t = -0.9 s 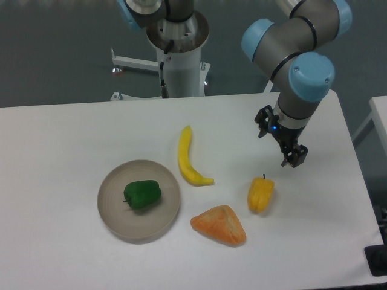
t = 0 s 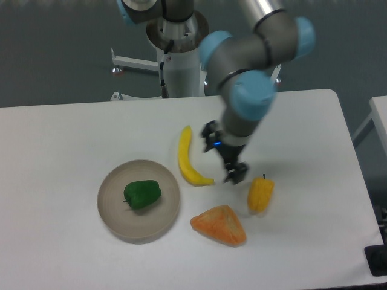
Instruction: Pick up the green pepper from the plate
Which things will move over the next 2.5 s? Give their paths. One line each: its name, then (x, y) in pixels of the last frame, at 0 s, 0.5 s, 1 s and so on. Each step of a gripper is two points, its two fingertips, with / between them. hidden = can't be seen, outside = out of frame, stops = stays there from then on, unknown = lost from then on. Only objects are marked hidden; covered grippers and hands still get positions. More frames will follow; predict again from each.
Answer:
green pepper: (143, 195) (143, 195) (143, 195) (145, 197) (177, 181) (230, 159)
gripper: (236, 177)/(217, 149) (159, 192)/(140, 166) (148, 206)/(130, 182) (142, 203)/(140, 199) (172, 185)/(169, 182) (227, 165)/(224, 162)

